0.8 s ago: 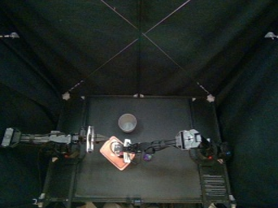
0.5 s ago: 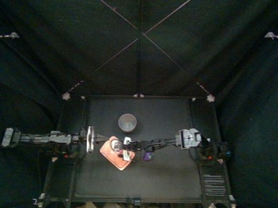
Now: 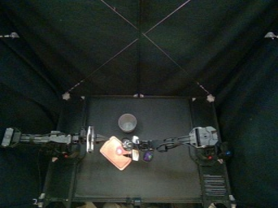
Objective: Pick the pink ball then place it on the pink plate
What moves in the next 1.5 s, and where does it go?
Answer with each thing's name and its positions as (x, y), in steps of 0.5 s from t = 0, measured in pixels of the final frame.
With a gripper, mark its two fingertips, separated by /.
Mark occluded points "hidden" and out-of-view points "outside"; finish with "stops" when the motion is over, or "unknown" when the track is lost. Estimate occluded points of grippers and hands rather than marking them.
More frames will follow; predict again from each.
right gripper: (122, 144)/(122, 155) (139, 142)/(140, 152) (152, 139)/(153, 149) (162, 138)/(162, 148)

